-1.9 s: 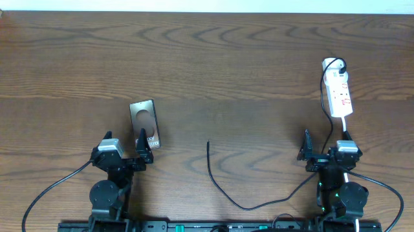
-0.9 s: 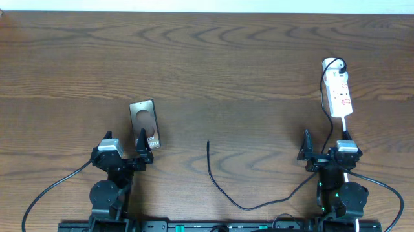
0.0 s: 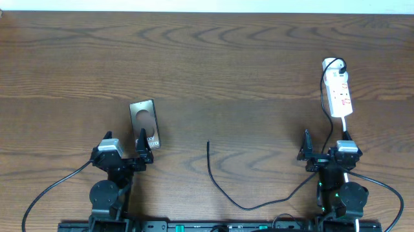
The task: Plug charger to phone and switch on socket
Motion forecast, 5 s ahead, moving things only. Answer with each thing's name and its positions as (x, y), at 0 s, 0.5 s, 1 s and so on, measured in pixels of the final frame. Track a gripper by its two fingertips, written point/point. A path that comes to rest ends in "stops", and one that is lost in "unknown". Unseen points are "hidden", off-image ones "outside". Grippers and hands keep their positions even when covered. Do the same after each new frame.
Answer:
robot's left gripper: (112, 132)/(143, 130) (112, 132)/(143, 130) (112, 132)/(143, 130) (112, 132)/(143, 130) (112, 132)/(143, 130) (112, 132)/(143, 130) (110, 133)/(142, 130) (109, 132)/(141, 129) (105, 129)/(138, 126) (105, 111)/(139, 108) (110, 97)/(143, 94)

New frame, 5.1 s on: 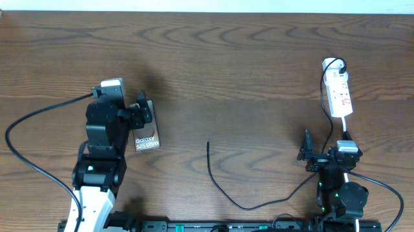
robot's left gripper: (110, 95)/(143, 93) (112, 95)/(144, 93) (112, 95)/(145, 93) (111, 77)/(145, 77) (130, 84)/(137, 84) (120, 91)/(153, 89) (130, 108)/(160, 106) (132, 121)/(161, 117) (133, 129)/(161, 124) stops

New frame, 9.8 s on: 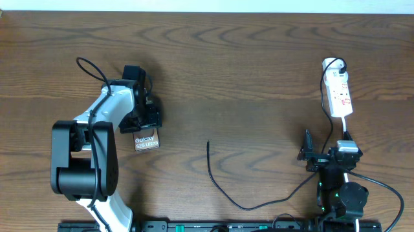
Galaxy smartphone: (145, 126) (145, 126) (144, 124) (145, 121) (155, 114) (183, 92) (196, 65) (198, 57) (193, 56) stops
robot's left gripper: (134, 130)/(156, 126) (134, 130)/(156, 126) (134, 130)/(156, 127) (134, 126)/(156, 123) (145, 120)/(166, 115) (178, 99)/(193, 91) (195, 72)/(199, 54) (199, 67)/(199, 43) (193, 67)/(191, 41) stops

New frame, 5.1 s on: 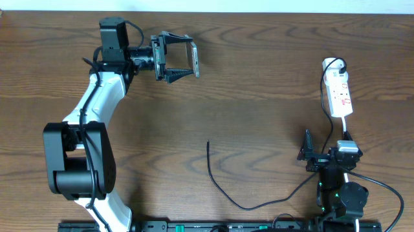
Galaxy smartphone: (192, 56) (192, 56) (192, 56) (192, 56) (192, 56) (187, 54) (183, 60) (180, 65) (178, 68) (176, 69) (172, 72)
robot's left gripper: (193, 67)/(191, 41) (193, 67)/(191, 41) (193, 67)/(191, 41) (193, 67)/(191, 41) (193, 67)/(191, 41) (188, 65)/(185, 39) (183, 67)/(182, 42) (180, 79)/(180, 55) (179, 79)/(180, 55) (178, 78)/(179, 55) (174, 83)/(176, 60)
robot's right gripper: (307, 131)/(343, 132) (307, 131)/(343, 132) (307, 131)/(343, 132) (307, 131)/(343, 132) (307, 131)/(343, 132) (307, 131)/(343, 132) (307, 131)/(343, 132) (308, 129)/(345, 131) (302, 126)/(334, 125) (276, 99)/(299, 101) (228, 91)/(248, 89)

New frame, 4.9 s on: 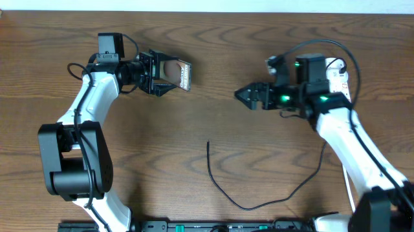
Galaxy smartphone: (171, 71) (172, 74) (186, 80) (197, 82) (207, 81) (213, 82) (217, 82) (219, 83) (221, 83) (226, 80) (236, 77)
robot's left gripper: (175, 83)/(177, 59) (175, 86)/(177, 63) (187, 92)/(193, 70) (195, 90)/(200, 68) (206, 93)/(212, 70) (213, 93)/(219, 69) (217, 94)/(223, 71) (219, 95)/(225, 71) (219, 94)/(225, 71) (218, 96)/(225, 69) (208, 88)/(214, 60)
robot's right gripper: (233, 93)/(254, 92) (222, 88)/(241, 84) (217, 88)/(238, 84) (204, 90)/(227, 86) (207, 88)/(226, 86) (210, 87)/(225, 86) (212, 88)/(223, 88) (214, 88)/(222, 87) (221, 87)/(221, 87) (223, 85)/(223, 85) (240, 78)/(240, 78)

